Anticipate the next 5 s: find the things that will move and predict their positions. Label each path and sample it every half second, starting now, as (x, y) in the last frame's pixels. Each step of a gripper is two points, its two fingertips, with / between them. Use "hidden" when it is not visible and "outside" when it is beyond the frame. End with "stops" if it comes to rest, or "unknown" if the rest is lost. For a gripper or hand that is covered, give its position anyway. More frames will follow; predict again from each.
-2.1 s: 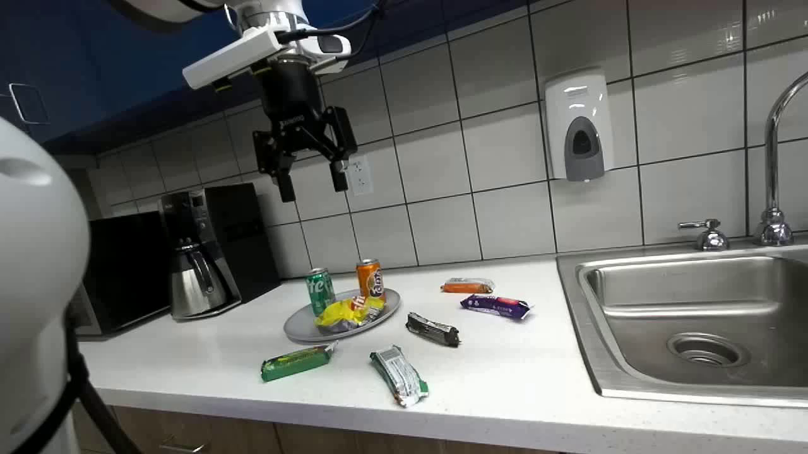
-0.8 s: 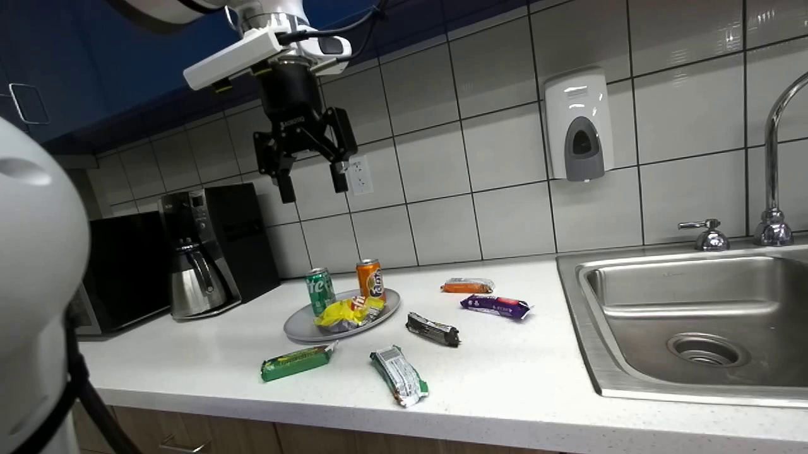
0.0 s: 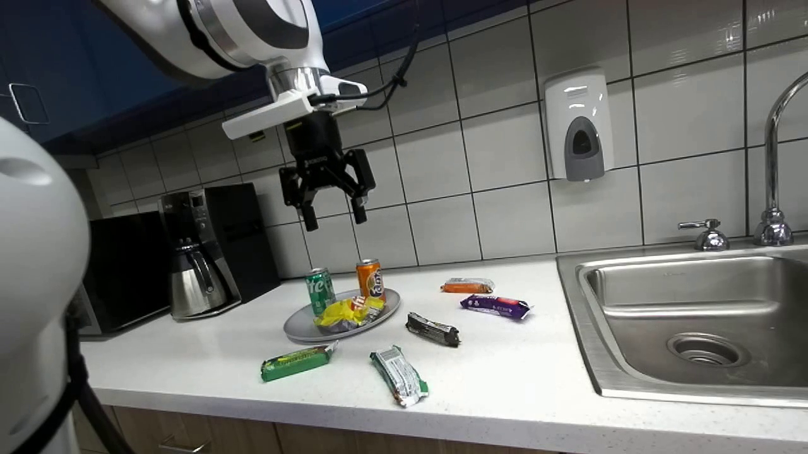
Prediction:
yellow chip bag: (350, 313) (350, 313) (350, 313) (350, 313) (350, 313) (350, 313) (350, 313) (350, 313) (350, 313) (343, 302) (326, 282)
gripper: (362, 222)/(315, 230) (363, 248)/(320, 254) (364, 271)/(327, 274) (368, 285)/(334, 284) (364, 291)/(332, 290) (360, 295)/(328, 294) (360, 298)/(328, 297) (353, 302)/(337, 302) (347, 304)/(346, 304) (345, 298)/(345, 298) (326, 268)/(325, 268)

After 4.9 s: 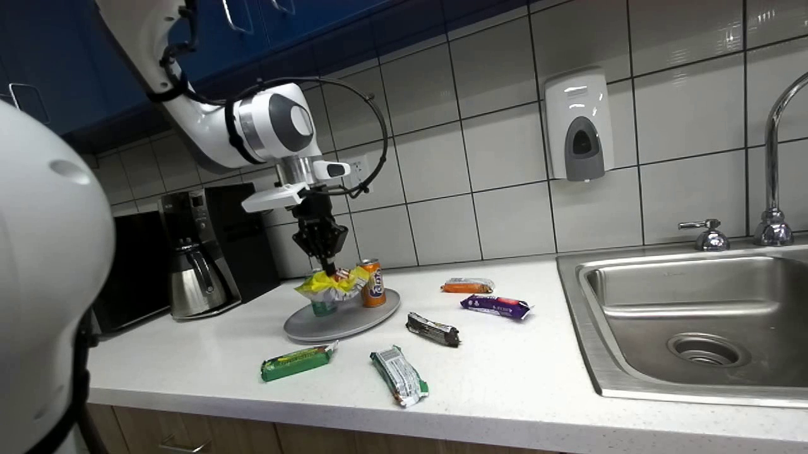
yellow chip bag: (333, 285) (308, 274) (284, 281) (268, 294) (248, 303) (229, 311) (217, 324) (215, 334) stops
gripper: (332, 275)/(332, 275) (308, 263)/(308, 263) (284, 270)/(284, 270) (269, 283)/(268, 283) (247, 292)/(247, 292) (228, 299)/(228, 299) (218, 311)/(218, 311) (222, 316)/(208, 318) (239, 303)/(204, 306) (262, 285)/(227, 288) (282, 271)/(247, 274)

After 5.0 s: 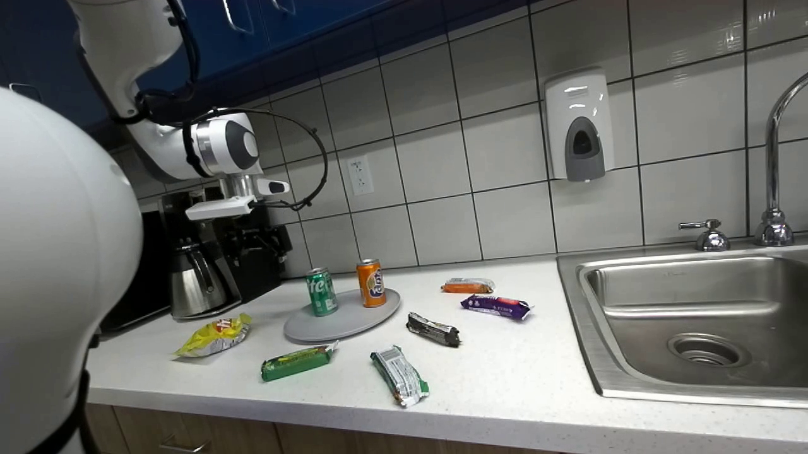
gripper: (282, 271)/(247, 274) (304, 265)/(271, 268) (323, 263)/(291, 266) (329, 263)/(297, 266) (330, 262)/(298, 265) (332, 267)/(301, 269) (332, 266)/(301, 269) (333, 268)/(301, 270) (334, 271)/(303, 273) (334, 275)/(303, 276) (334, 278)/(303, 280)

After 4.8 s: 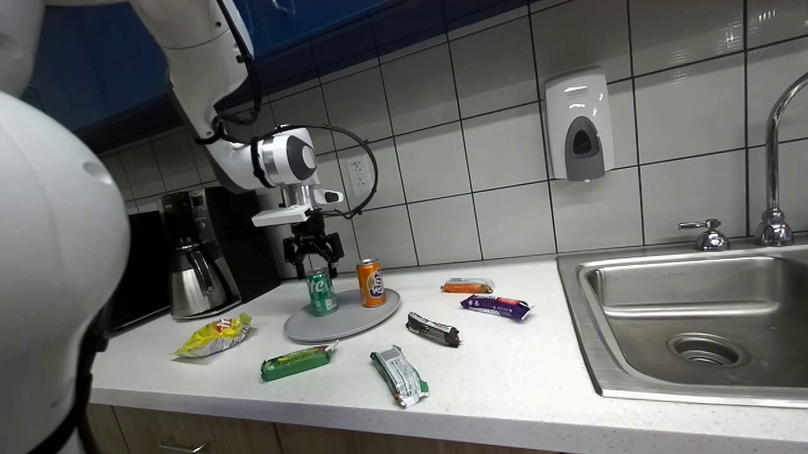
green Sprite can: (322, 291) (320, 291) (317, 289) (315, 287) (314, 284) (309, 276) (306, 270) (302, 270) (296, 277) (293, 283) (293, 284)
gripper: (334, 277)/(303, 279) (332, 284)/(307, 285) (331, 286)/(310, 287) (327, 283)/(306, 284) (325, 279)/(305, 280) (321, 272)/(301, 273) (318, 263)/(298, 264) (314, 265)/(294, 266) (306, 271)/(286, 272) (304, 281)/(284, 282) (306, 280)/(283, 282)

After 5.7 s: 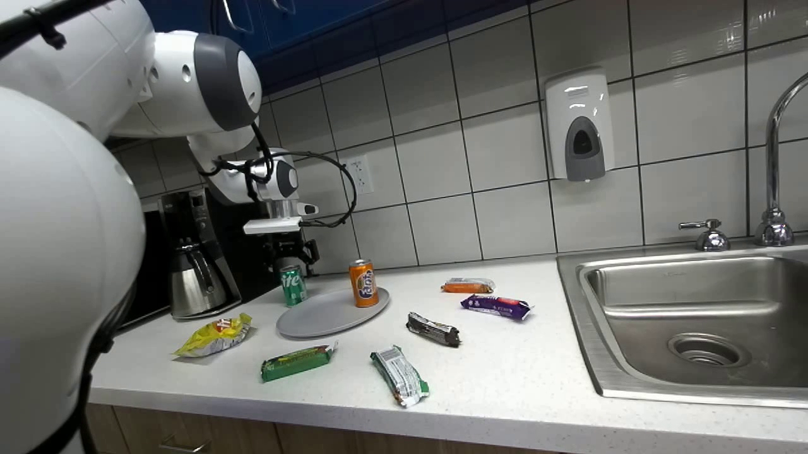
gripper: (309, 276)/(279, 279) (308, 266)/(277, 269) (304, 249)/(273, 252) (308, 242)/(276, 246) (319, 242)/(287, 246) (328, 237)/(295, 242) (349, 238)/(315, 244) (357, 239)/(324, 244) stops

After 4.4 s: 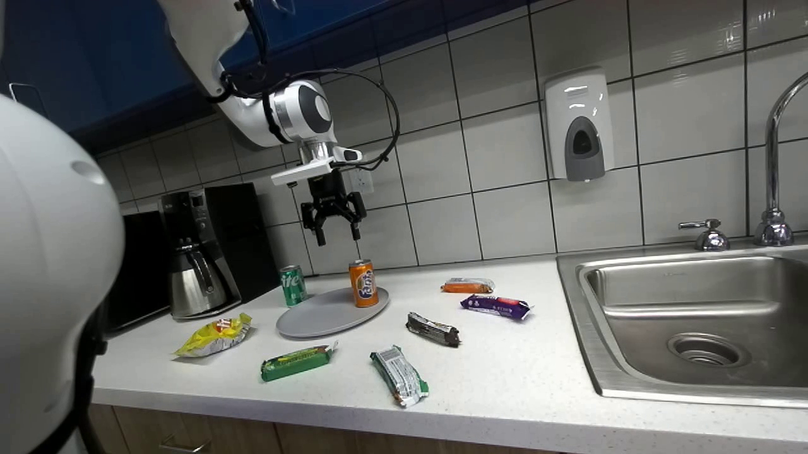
orange Fanta can: (364, 284) (364, 284) (364, 284) (364, 284) (364, 284) (364, 284) (364, 284) (364, 284) (362, 281) (359, 279) (359, 267)
gripper: (357, 239)/(324, 245) (357, 239)/(324, 245) (358, 240)/(325, 246) (367, 242)/(333, 247) (374, 249)/(339, 254) (377, 256)/(343, 261) (381, 261)/(347, 266) (380, 266)/(346, 271) (375, 272)/(351, 275) (372, 271)/(349, 274) (369, 256)/(347, 259)

